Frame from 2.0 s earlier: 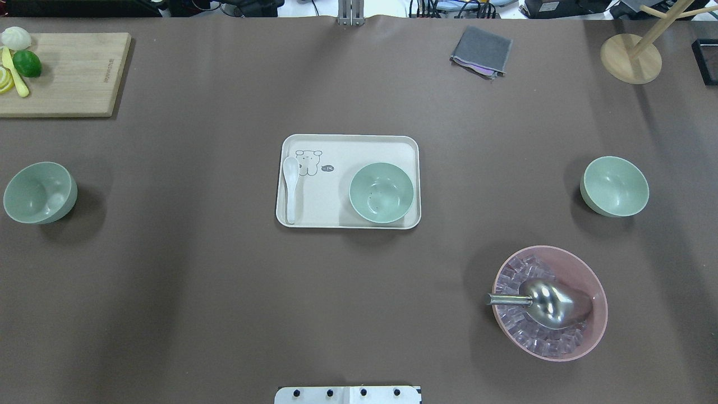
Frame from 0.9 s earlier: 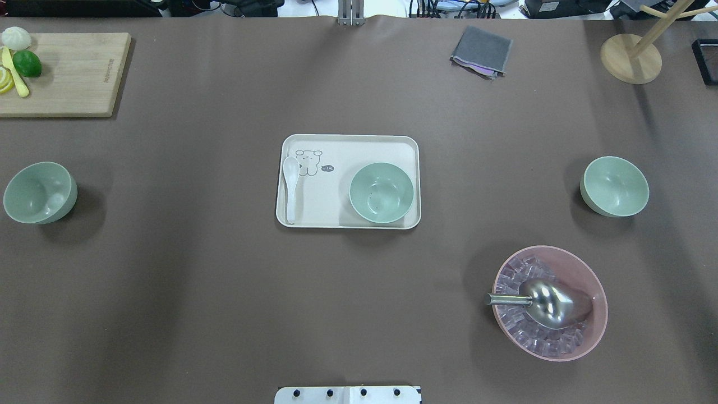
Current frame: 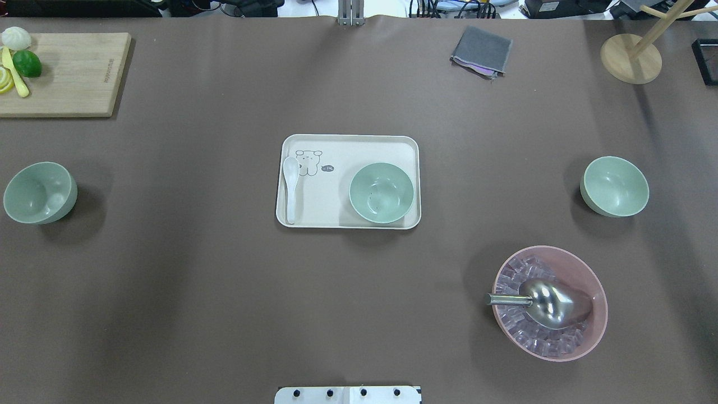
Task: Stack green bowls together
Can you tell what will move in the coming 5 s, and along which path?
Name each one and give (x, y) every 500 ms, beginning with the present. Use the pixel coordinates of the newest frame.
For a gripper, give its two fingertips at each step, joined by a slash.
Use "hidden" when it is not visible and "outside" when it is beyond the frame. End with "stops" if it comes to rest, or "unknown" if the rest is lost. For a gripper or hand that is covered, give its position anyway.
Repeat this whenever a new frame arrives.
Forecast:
robot's left gripper: outside outside outside outside outside outside/(11, 183) outside/(13, 187) (2, 185)/(15, 189) (5, 187)/(17, 191) (12, 188)/(13, 189) (26, 184)/(28, 184)
robot's right gripper: outside outside outside (709, 166)/outside (687, 174)/outside stops

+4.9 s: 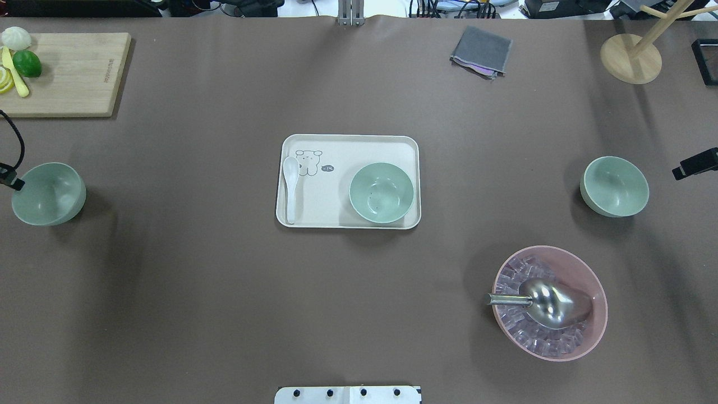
green bowl: (49, 194) (85, 183) (153, 160) (271, 154) (326, 152) (371, 160) (390, 175) (384, 182) (385, 189) stops
robot's left gripper: (20, 185)/(21, 185) (48, 169)/(49, 169) (134, 150)/(135, 150) (238, 162)/(240, 162) (306, 162)/(308, 162) (355, 173)/(356, 173) (358, 186)/(359, 185) (352, 192)/(354, 191) (353, 198)/(355, 197) stops

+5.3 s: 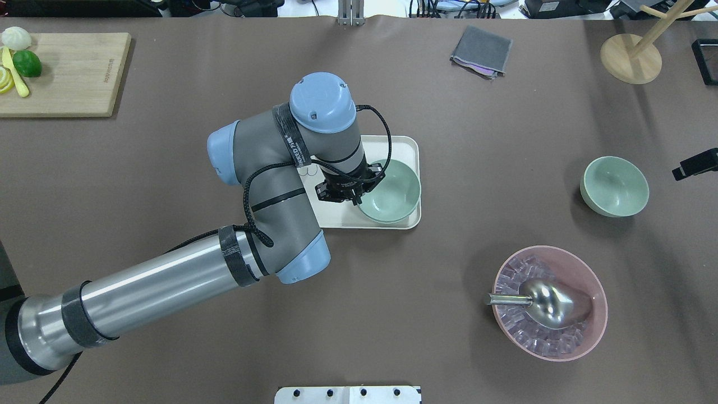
green bowl: (615, 186) (615, 186) (615, 186) (615, 186) (615, 186) (615, 186) (613, 186) (612, 187) (610, 188) (594, 174) (561, 152)
robot's left gripper: (357, 200)/(359, 199) (357, 200)/(361, 198) (334, 197)/(373, 185) (232, 180)/(277, 174) (75, 146)/(119, 153) outside/(39, 147) outside/(36, 146) outside/(36, 146) outside/(33, 144) outside outside
robot's right gripper: (683, 175)/outside (682, 175)/outside (683, 175)/outside (683, 180)/outside (669, 186)/(711, 177) (643, 190)/(682, 183) (636, 188)/(668, 185) (645, 186)/(647, 186) (644, 184)/(645, 184) (630, 172)/(631, 172) (595, 150)/(596, 150)

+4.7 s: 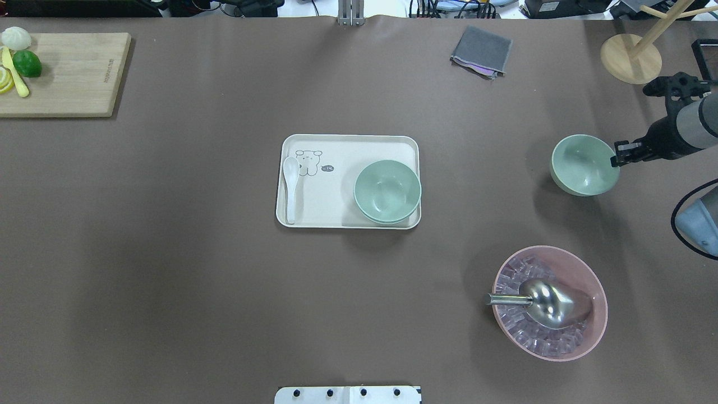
green bowl: (585, 165) (536, 145) (465, 145) (425, 164) (385, 183) (385, 187) stops
robot's right gripper: (618, 162)/(620, 162) (567, 143)/(569, 143) (494, 150)/(496, 150) (432, 176)/(434, 177) (415, 193)/(417, 193) (421, 193)/(423, 193) stops

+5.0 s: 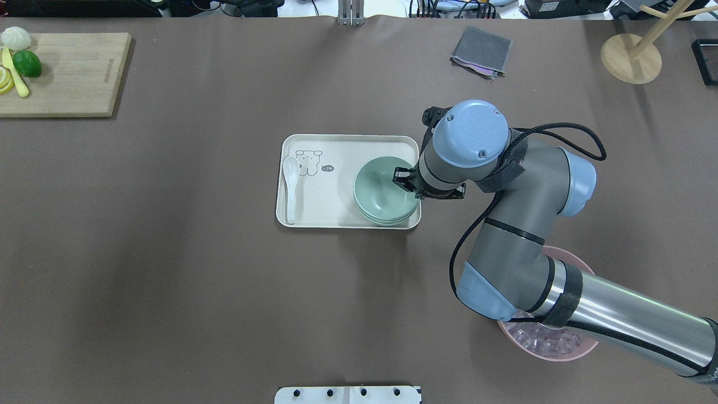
robot's right gripper: (421, 193)/(423, 194) (420, 194)/(422, 194) (420, 194)/(423, 195) (411, 185)/(440, 191) (415, 173)/(459, 178) (475, 149)/(519, 148) (586, 143)/(630, 137) (704, 160)/outside outside outside outside

